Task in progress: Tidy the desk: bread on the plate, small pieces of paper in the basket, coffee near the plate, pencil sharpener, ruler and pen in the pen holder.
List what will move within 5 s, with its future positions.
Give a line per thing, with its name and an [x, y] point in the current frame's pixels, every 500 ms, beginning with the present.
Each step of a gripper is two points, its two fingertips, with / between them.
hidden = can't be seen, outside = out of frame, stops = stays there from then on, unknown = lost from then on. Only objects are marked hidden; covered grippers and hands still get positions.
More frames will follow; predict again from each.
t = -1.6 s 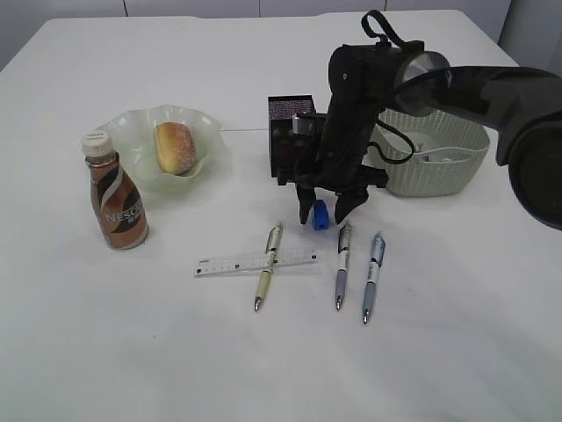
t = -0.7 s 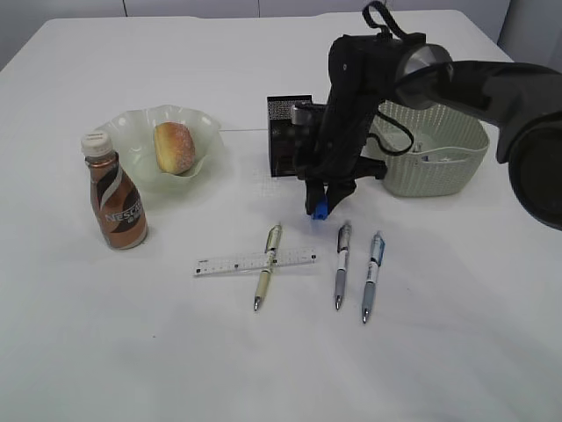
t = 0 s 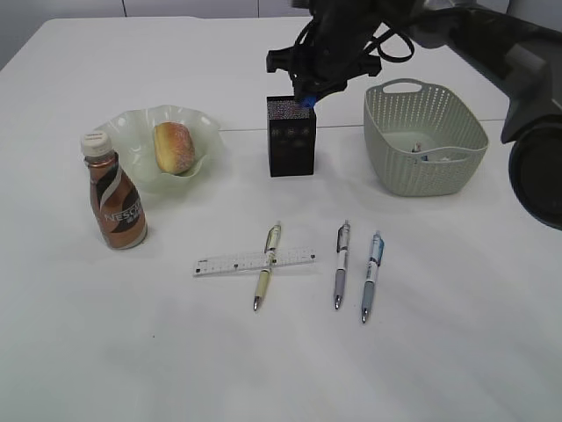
robot's left gripper: outside outside outside outside outside outside outside [90, 49]/[118, 62] [138, 139]/[161, 156] [153, 161]/[168, 181] [177, 237]/[184, 258]
robot's right gripper: [297, 97]/[310, 97] [292, 80]/[304, 80] [287, 82]/[299, 82] [286, 106]/[298, 106] [280, 102]/[303, 101] [284, 98]/[313, 97] [317, 64]/[350, 60] outside [367, 22]/[411, 21] [429, 62]/[477, 57] [446, 39]/[496, 34]

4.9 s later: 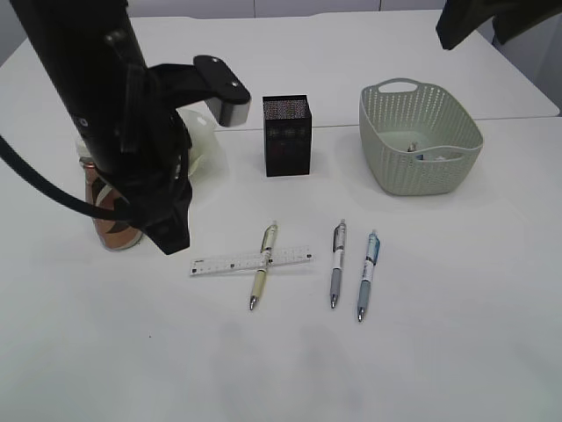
robot's left gripper: [173, 226]/[180, 248] [213, 229]/[219, 254] [237, 213]/[247, 248] [224, 226]/[229, 261] [217, 202]/[216, 234] [237, 196]/[236, 224] [236, 221]/[233, 248] [234, 225]/[231, 251] [235, 225]/[232, 251] [251, 211]/[252, 237] [257, 241]/[260, 265]
robot's right gripper: [446, 39]/[496, 35] [457, 38]/[506, 30] [466, 78]/[514, 66] [469, 86]/[518, 74] [516, 96]/outside [502, 116]/[548, 116] stops

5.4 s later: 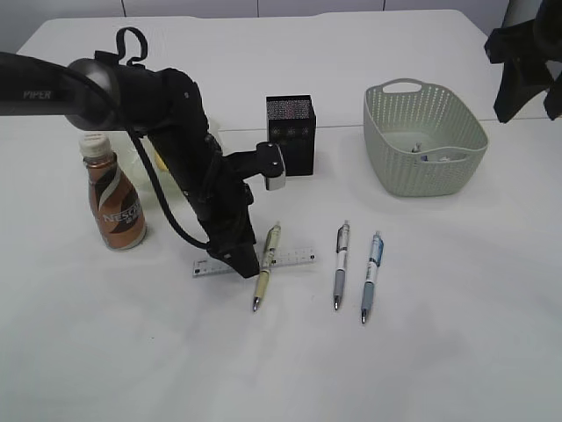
clear plastic ruler: [255, 261] [255, 261] [255, 261] [254, 262] [252, 262] [251, 264] [249, 265] [248, 245] [254, 211] [285, 135] [285, 64]
robot's left gripper: [258, 248]/[261, 273] [255, 243]/[258, 269] [256, 246]/[259, 271] [260, 253]/[262, 278] [257, 255]/[258, 278] [257, 260]/[258, 275] [254, 264]/[254, 277] [254, 262]/[254, 275] [258, 215]/[263, 227] [293, 131]/[305, 138] [287, 58]/[302, 59]

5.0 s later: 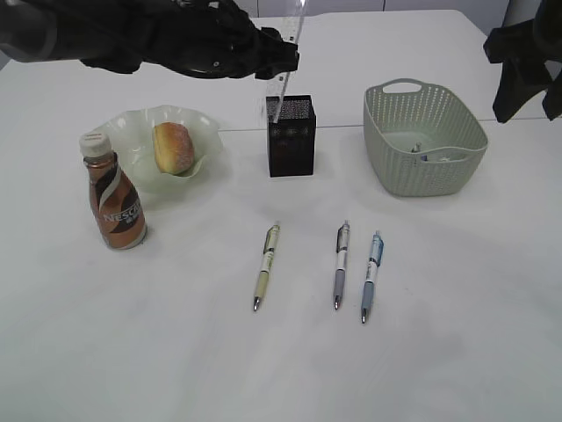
clear plastic ruler: [284, 58] [280, 47] [292, 42] [300, 40] [295, 37] [287, 34] [289, 36] [293, 37] stops
robot's left gripper: [284, 54]/[300, 55] [268, 28]/[286, 30] [294, 29]/[311, 32] [304, 33]/[321, 36] [299, 32]/[316, 35] [286, 26]/[304, 28] [289, 27]/[306, 30] [294, 29]/[312, 31] [301, 29]/[318, 31] stops
robot's right gripper: [501, 117]/[545, 115] [501, 117]/[545, 115] [500, 115]/[544, 113] [497, 110]/[541, 108] [494, 101]/[537, 99] [489, 90]/[532, 88] [488, 87]/[530, 85] stops

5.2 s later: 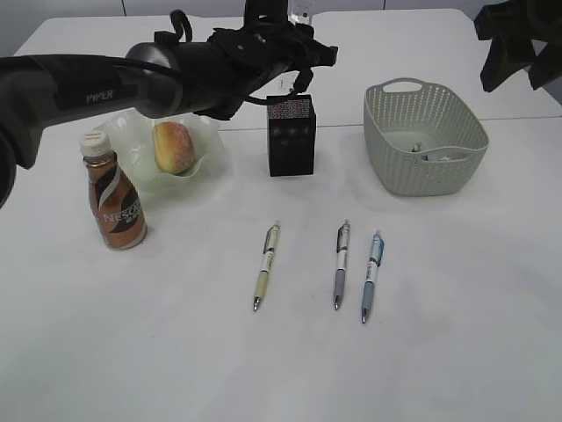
clear plastic ruler: [295, 36] [293, 51] [292, 59] [284, 108] [281, 126] stops
robot's left gripper: [299, 29]/[318, 31] [297, 32]/[317, 35] [296, 31]/[318, 35] [299, 29]/[326, 35] [297, 31]/[324, 37] [278, 8]/[307, 14] outside outside outside outside outside
robot's right gripper: [487, 86]/[530, 84] [487, 86]/[530, 84] [487, 86]/[530, 84] [487, 86]/[530, 84] [487, 86]/[530, 84] [488, 89]/[531, 87] [495, 103]/[538, 100] [497, 114]/[541, 112] [490, 114]/[535, 113] stops

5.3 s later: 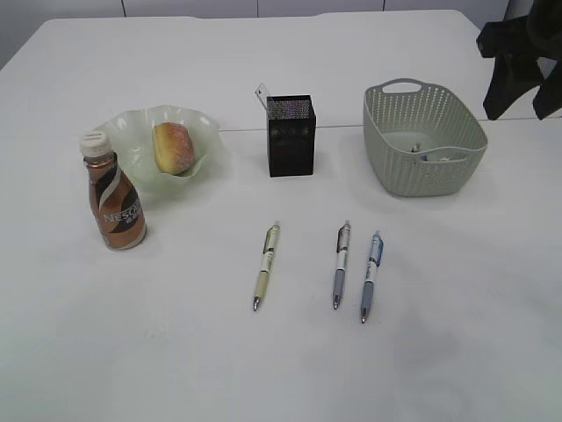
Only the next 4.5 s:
robot's left gripper: outside outside outside outside outside outside outside outside [84, 39]/[102, 42] [67, 89]/[84, 90]
robot's right gripper: [490, 114]/[534, 114] [493, 114]/[538, 115] [528, 112]/outside [528, 112]/outside [521, 112]/outside [495, 112]/[541, 117] [494, 112]/[541, 117] [492, 112]/[539, 118] [487, 111]/[534, 119] [473, 110]/[519, 120]

